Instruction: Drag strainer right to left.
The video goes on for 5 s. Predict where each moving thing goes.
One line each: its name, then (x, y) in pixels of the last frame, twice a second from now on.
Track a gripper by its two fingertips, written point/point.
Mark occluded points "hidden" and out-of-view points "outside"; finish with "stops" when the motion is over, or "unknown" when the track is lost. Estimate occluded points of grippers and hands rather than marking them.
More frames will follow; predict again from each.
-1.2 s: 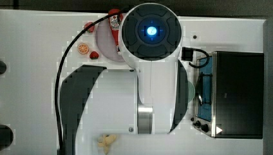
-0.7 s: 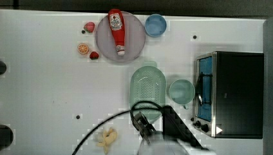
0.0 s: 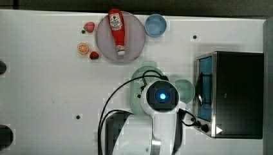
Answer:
green oval strainer: (148, 93) (148, 93) (142, 94) (134, 95) (135, 96) (113, 98) (96, 96) (81, 96) (66, 95) (60, 95) (57, 95)
gripper: (154, 118)/(146, 97) (146, 109)/(140, 91) (136, 97)/(134, 79) (130, 106)/(128, 89) (125, 102)/(125, 85) (102, 107)/(101, 90) (83, 105)/(83, 88) (71, 103)/(70, 86) (63, 100)/(64, 83) (52, 101)/(53, 84) (47, 104)/(47, 87)

